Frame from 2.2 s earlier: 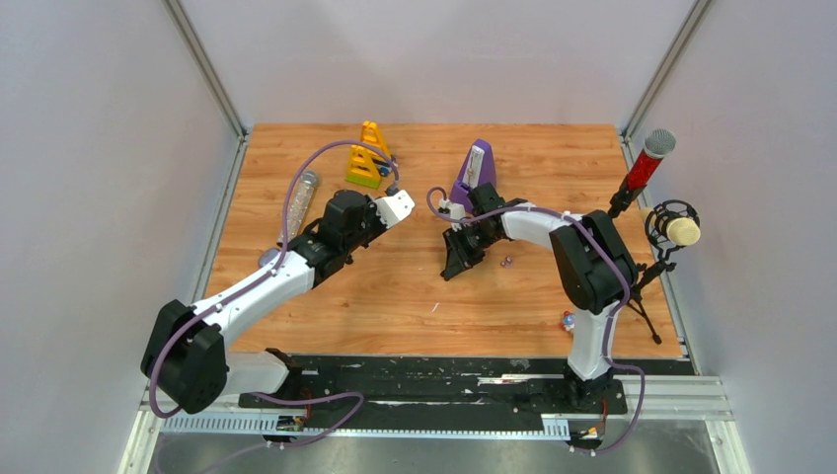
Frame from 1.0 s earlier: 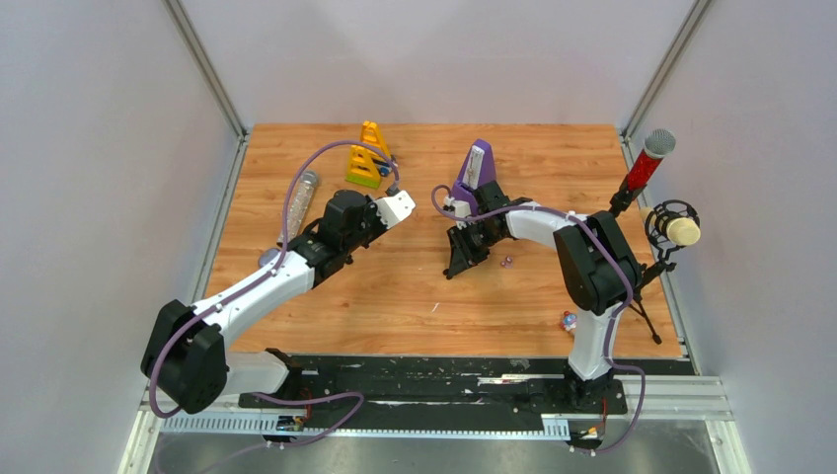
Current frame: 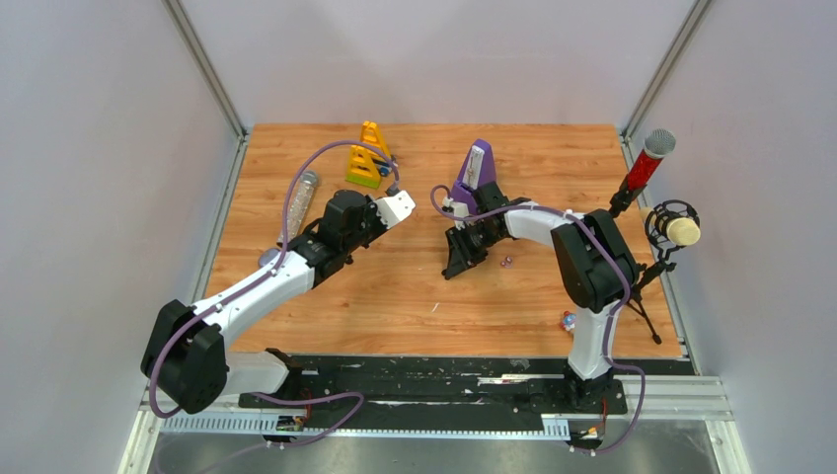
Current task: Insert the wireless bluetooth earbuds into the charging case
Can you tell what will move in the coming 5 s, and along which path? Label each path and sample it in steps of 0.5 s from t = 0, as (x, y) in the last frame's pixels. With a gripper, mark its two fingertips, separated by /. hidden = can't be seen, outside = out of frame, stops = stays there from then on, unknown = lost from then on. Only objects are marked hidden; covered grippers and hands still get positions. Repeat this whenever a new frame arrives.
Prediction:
black earbud: (445, 274) (445, 274) (450, 264) (462, 242) hidden hidden hidden hidden hidden hidden hidden
robot's left gripper: (377, 215)/(377, 215) (377, 215)/(377, 215) (378, 215)/(378, 215) (388, 222)/(388, 222) (405, 231)/(405, 231) (413, 243)/(413, 243) (417, 248)/(417, 248) stops
robot's right gripper: (447, 276)/(451, 274) (447, 276)/(448, 276) (448, 271)/(449, 271) (469, 243)/(470, 241) (455, 243)/(456, 241) (442, 255)/(442, 252) (435, 262)/(435, 260) stops

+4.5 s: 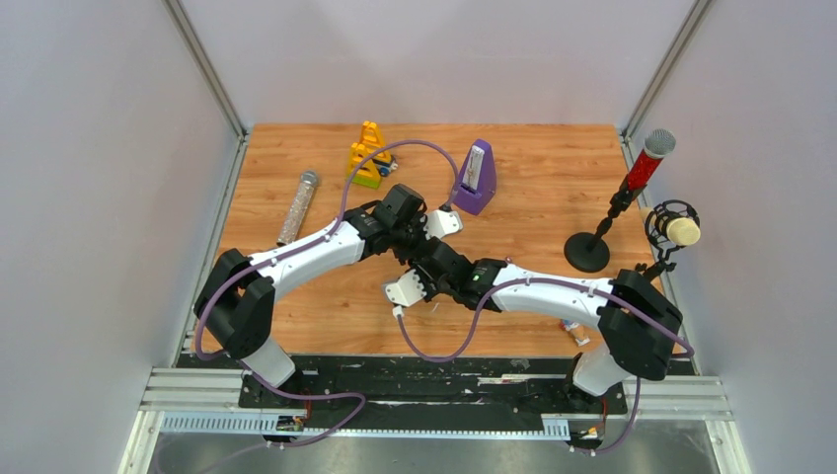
robot's left gripper: (420, 251)/(420, 251) (419, 252)/(419, 252) (418, 250)/(418, 250) (420, 240)/(420, 240) (420, 244)/(420, 244) (388, 230)/(388, 230) (323, 218)/(323, 218) (282, 228)/(282, 228) stops
robot's right gripper: (432, 260)/(431, 257) (431, 262)/(430, 258) (429, 260)/(426, 252) (435, 270)/(427, 250) (446, 266)/(444, 239) (443, 232)/(454, 214) (399, 217)/(411, 207) (355, 255)/(367, 247) (347, 259)/(358, 251) (346, 260)/(354, 254) (345, 263)/(352, 257)

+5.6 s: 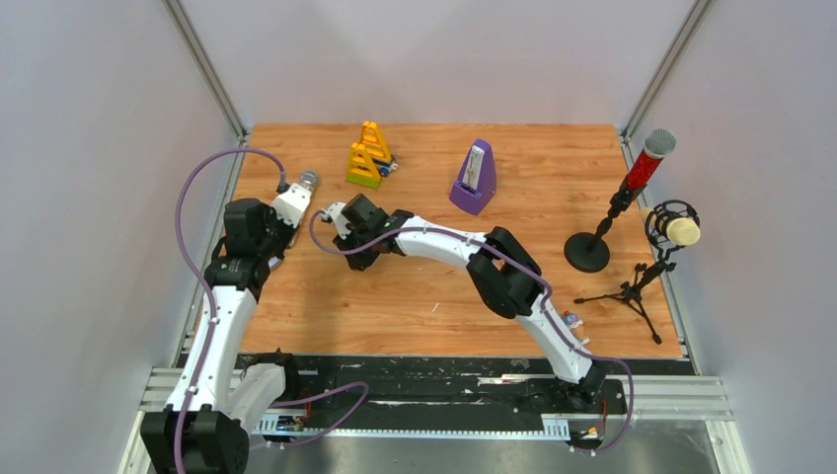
black charging case: hidden (288, 233) (291, 232) (297, 229) (319, 223) (349, 229) stops
robot's left gripper: (280, 229)/(280, 229) (282, 228)/(282, 228) (284, 228)/(284, 228) (287, 228)/(287, 228) (323, 210)/(323, 210) (345, 224)/(345, 224) stops
robot's right gripper: (355, 264)/(359, 260) (417, 240)/(419, 235) (457, 287)/(455, 279) (455, 270)/(454, 259) (448, 239)/(450, 230) (447, 254)/(448, 243) (448, 262)/(448, 249) (448, 263)/(449, 251) (450, 269)/(450, 258) (451, 279)/(452, 268) (448, 259)/(448, 248)

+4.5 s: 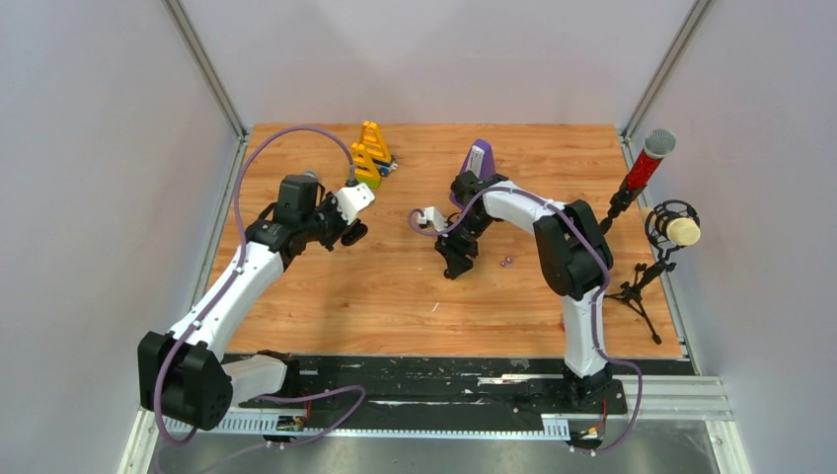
black charging case: (353, 233) (353, 233) (353, 233) (353, 233) (353, 233) (353, 233) (354, 233) (359, 234) (382, 233) hidden hidden
robot's left gripper: (349, 228)/(349, 228) (349, 228)/(349, 228) (349, 228)/(349, 228) (349, 228)/(349, 228) (349, 228)/(349, 228) (349, 228)/(349, 228) (349, 228)/(349, 228) (353, 231)/(353, 231) (379, 234)/(379, 234) (398, 239)/(398, 239) (407, 250)/(407, 250)
robot's right gripper: (451, 278)/(451, 268) (449, 264)/(450, 253) (446, 263)/(446, 253) (447, 268)/(447, 257) (448, 269)/(447, 258) (451, 276)/(451, 267) (452, 275)/(451, 273) (452, 261)/(452, 260) (434, 265)/(434, 263) (409, 273)/(408, 271) (399, 261)/(398, 259)

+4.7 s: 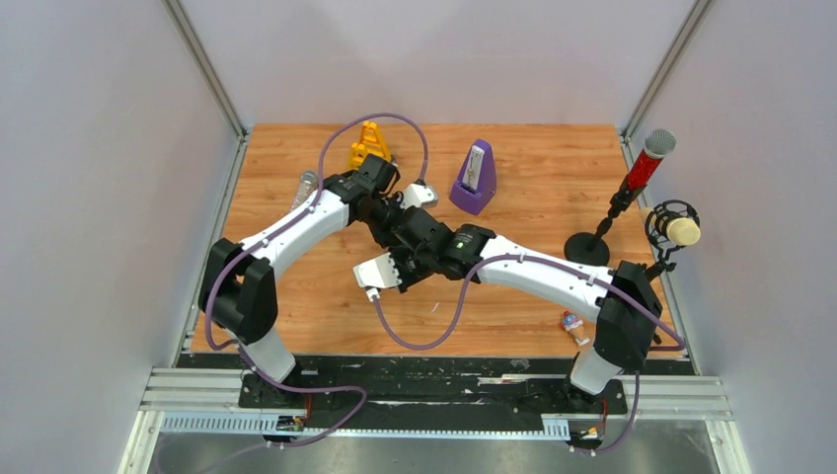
robot's right gripper: (400, 266)/(400, 265) (397, 257)/(397, 255) (398, 259)/(397, 257) (398, 262)/(397, 260) (397, 263)/(396, 262) (399, 266)/(395, 255) (399, 280)/(394, 265) (425, 253)/(426, 245) (429, 265)/(431, 238) (419, 273)/(416, 248) (411, 278)/(408, 254)

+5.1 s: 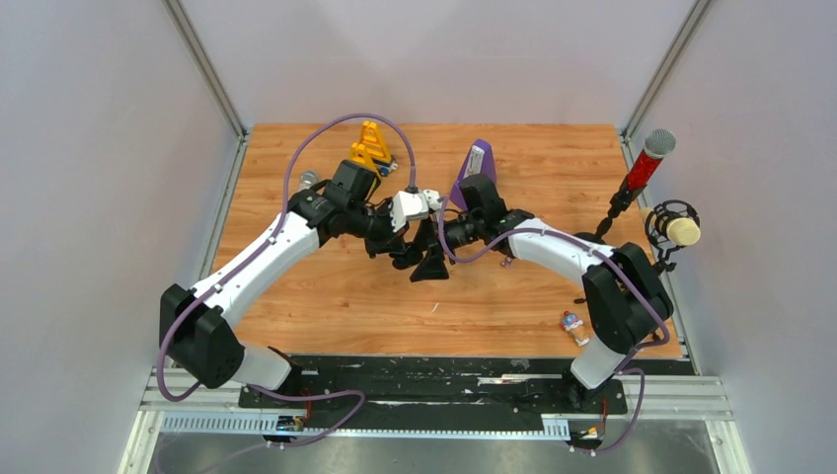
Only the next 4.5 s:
robot's left gripper: (406, 251)/(406, 251) (406, 253)/(406, 253) (405, 250)/(405, 250) (405, 250)/(405, 250) (405, 249)/(405, 249) (404, 249)/(404, 249) (404, 246)/(405, 251) (402, 240)/(406, 253) stops

